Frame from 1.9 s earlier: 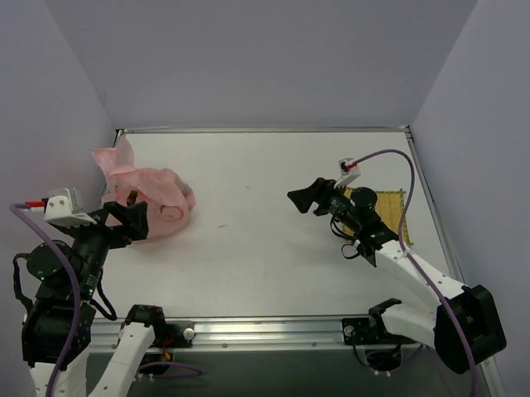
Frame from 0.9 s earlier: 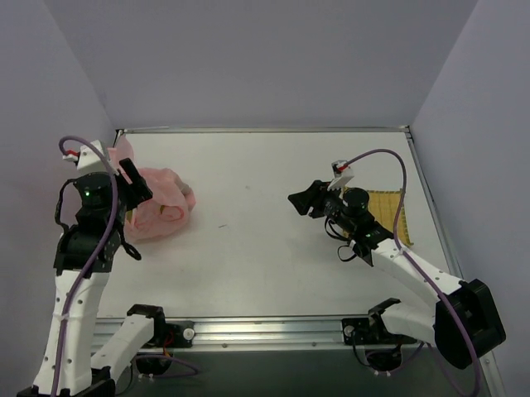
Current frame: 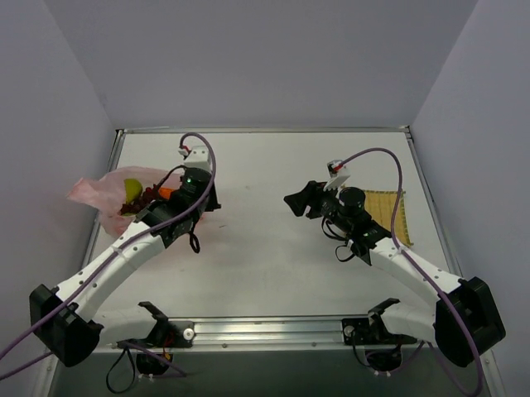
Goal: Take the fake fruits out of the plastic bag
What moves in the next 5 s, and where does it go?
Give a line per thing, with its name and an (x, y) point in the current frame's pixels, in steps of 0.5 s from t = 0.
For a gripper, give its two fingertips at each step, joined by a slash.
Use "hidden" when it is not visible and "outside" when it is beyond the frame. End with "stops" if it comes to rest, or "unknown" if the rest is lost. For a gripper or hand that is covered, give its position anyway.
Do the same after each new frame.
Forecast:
pink plastic bag: (137, 203) (179, 215) (153, 200) (150, 205) (161, 207) (203, 207) (212, 206) (205, 209) (205, 216) (213, 211) (210, 210)
round green fruit: (128, 218) hidden hidden hidden (147, 230) hidden hidden hidden hidden hidden hidden
orange and green mango: (167, 194) (194, 209) hidden hidden (191, 206) (210, 206) hidden hidden hidden hidden hidden
bunch of dark red grapes: (142, 202) hidden hidden hidden (162, 212) hidden hidden hidden hidden hidden hidden
yellow-green pear: (132, 189) (149, 200) (147, 200) hidden (151, 198) hidden hidden hidden hidden hidden hidden
robot's left gripper: (214, 192)/(214, 192) (266, 216)/(269, 216) (202, 189)/(232, 188) (166, 196)/(198, 193) (68, 226)/(99, 209) (126, 218)/(163, 209) (179, 215)/(209, 212) (200, 211)/(200, 211) (155, 238)/(155, 238) (174, 239)/(184, 234) (201, 212)/(230, 213)
robot's right gripper: (286, 198)/(297, 196) (284, 196)/(302, 195) (268, 202)/(289, 197) (212, 223)/(232, 206) (180, 204)/(203, 188) (242, 197)/(242, 197) (246, 201)/(246, 201) (246, 204)/(246, 204) (255, 215)/(255, 215) (264, 213)/(264, 213) (261, 210)/(261, 210)

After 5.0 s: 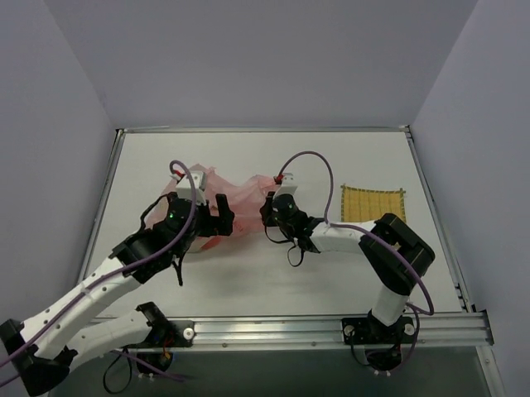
pink plastic bag: (210, 210) (207, 216) (205, 222) (207, 224) (207, 226) (204, 228) (200, 230) (196, 231) (197, 230) (199, 228) (203, 226)
round green fruit: hidden hidden (190, 234) (192, 235) (192, 236) (191, 239) (190, 240) (189, 242) (190, 241) (200, 233) hidden
robot's left gripper: (201, 211)/(231, 213) (184, 225)/(184, 225) (179, 250)/(179, 250) (185, 259)/(185, 259) (187, 259)/(187, 259) (182, 267)/(182, 267) (175, 265)/(175, 265) (172, 266)/(172, 266) (173, 265)/(173, 265) (178, 256)/(178, 256) (194, 239)/(194, 239)
robot's right gripper: (261, 210)/(261, 210) (256, 212)/(256, 212) (253, 226)/(254, 226) (263, 202)/(288, 199) (212, 226)/(212, 226) (207, 231)/(208, 231) (184, 237)/(200, 227) (170, 244)/(190, 231) (176, 244)/(191, 235) (187, 234)/(203, 224) (248, 182)/(266, 176)

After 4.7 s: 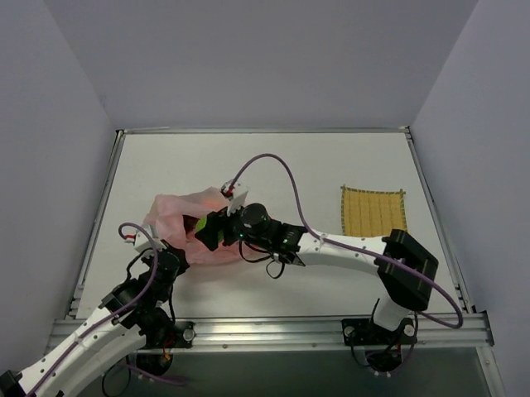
pink plastic bag: (201, 227) (205, 225) (207, 223) (207, 223) (207, 223) (204, 224) (203, 227) (204, 220) (203, 216) stops
round green fruit: (209, 229) hidden hidden hidden hidden (369, 210) stops
orange and green mango: hidden hidden (213, 204) (213, 204) (213, 204) (210, 204) hidden hidden (205, 198) (205, 199) hidden
bunch of dark red grapes: (191, 224) hidden hidden hidden hidden hidden hidden (196, 218) stops
robot's left gripper: (183, 250)/(183, 250) (202, 235)/(202, 235) (202, 230)/(202, 230) (205, 232)/(205, 232) (204, 232)/(204, 232) (192, 243)/(192, 243) (190, 255)/(190, 255) stops
robot's right gripper: (198, 232)/(214, 222) (304, 159)/(324, 162) (359, 195)/(375, 205) (356, 196)/(377, 210) (326, 174)/(331, 176) (205, 238)/(206, 237) (197, 231)/(197, 231) (212, 203)/(219, 201) (197, 193)/(214, 187) (191, 194)/(212, 187) (196, 199)/(219, 191)

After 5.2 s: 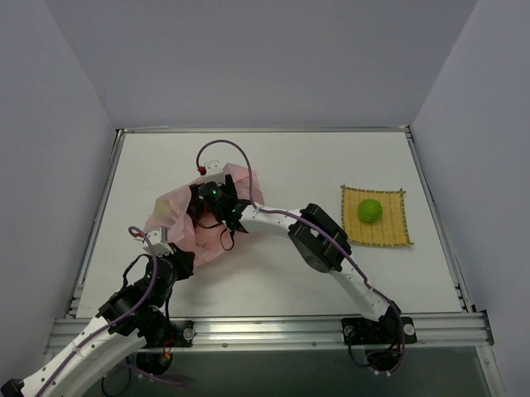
pink plastic bag: (205, 215) (208, 216) (213, 218) (216, 217) (215, 225) (215, 225) (215, 224) (219, 221) (221, 216) stops
orange and green mango: hidden hidden (220, 213) (225, 220) (229, 226) (227, 224) (227, 224) (231, 219) (298, 204) (350, 197) hidden
bunch of dark red grapes: (195, 213) (198, 213) (201, 216) (205, 215) (210, 217) (210, 218) (210, 218) (210, 214) (209, 212) stops
yellow-green pear: (166, 209) (176, 207) (195, 204) hidden (180, 204) (180, 204) (180, 204) (179, 203) hidden hidden hidden
robot's left gripper: (193, 253)/(193, 253) (193, 253)/(193, 253) (195, 248)/(195, 248) (193, 243)/(193, 243) (198, 251)/(198, 251) (202, 255)/(202, 255) (202, 255)/(202, 255) (202, 247)/(202, 247) (203, 238)/(203, 238) (200, 232)/(200, 232) (202, 234)/(202, 234)
robot's right gripper: (201, 198)/(222, 192) (208, 197)/(223, 193) (202, 203)/(217, 198) (214, 217)/(234, 210) (217, 214)/(231, 206) (220, 225)/(237, 216) (219, 220)/(233, 214) (217, 215)/(231, 209) (250, 191)/(265, 185) (347, 189)/(363, 193) (345, 197)/(359, 200)

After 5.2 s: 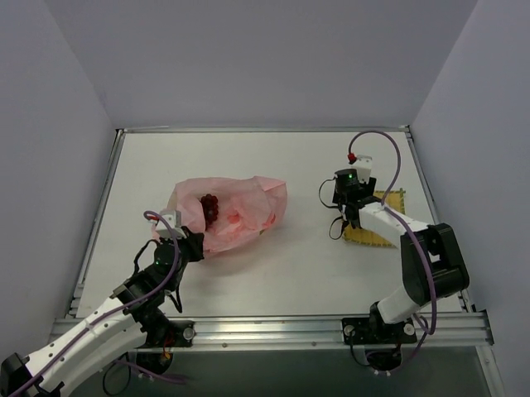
pink plastic bag: (224, 213) (224, 214) (223, 215) (213, 219) (213, 220) (214, 219) (212, 216) (210, 216) (210, 217) (212, 218) (214, 214)
bunch of dark red grapes: (209, 210) (209, 210) (209, 210) (207, 212) (207, 212) (207, 212) (205, 213) (201, 214) (202, 216) (203, 220) (208, 213)
robot's left gripper: (202, 234)/(202, 234) (203, 234)/(203, 234) (203, 235)/(203, 235) (198, 237)/(198, 237) (198, 247)/(198, 247) (196, 245)/(196, 245) (191, 243)/(191, 243) (192, 244)/(192, 244) (192, 244)/(192, 244) (192, 244)/(192, 244) (193, 237)/(193, 237)
robot's right gripper: (346, 195)/(361, 198) (344, 195)/(364, 199) (336, 178)/(357, 183) (222, 218)/(226, 216) (240, 199)/(244, 198) (241, 200)/(243, 199) (215, 217)/(225, 212) (189, 215)/(212, 205) (199, 210)/(201, 210) (202, 216)/(204, 215) (211, 202)/(213, 201)

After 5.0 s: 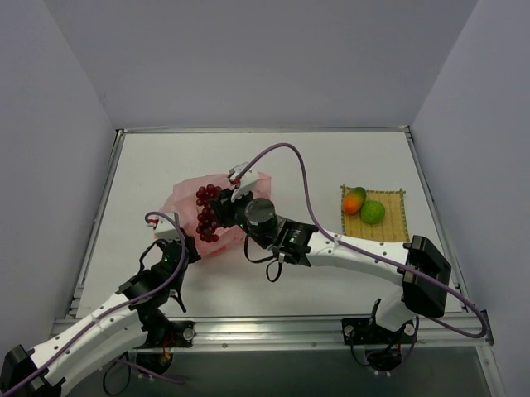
pink plastic bag: (214, 213) (215, 213) (221, 210) (222, 212) (222, 212) (222, 212) (222, 213) (221, 212) (216, 215) (210, 222) (205, 223)
bunch of dark red grapes: (209, 213) (240, 193) (371, 183) hidden (401, 223) (397, 226) stops
robot's left gripper: (193, 237)/(193, 237) (194, 236)/(194, 236) (196, 235)/(196, 235) (197, 236)/(197, 236) (198, 237)/(198, 237) (198, 237)/(198, 237) (199, 239)/(199, 239) (199, 238)/(199, 238) (191, 241)/(191, 241) (182, 251)/(182, 251) (182, 255)/(182, 255)
robot's right gripper: (211, 199)/(213, 198) (230, 184)/(232, 183) (380, 176)/(382, 178) (435, 197)/(436, 199) (419, 217)/(420, 218) (403, 220)/(405, 221) (395, 203)/(414, 223) (398, 197)/(411, 210) (242, 208)/(242, 208) (206, 228)/(207, 227) (179, 219)/(203, 210)

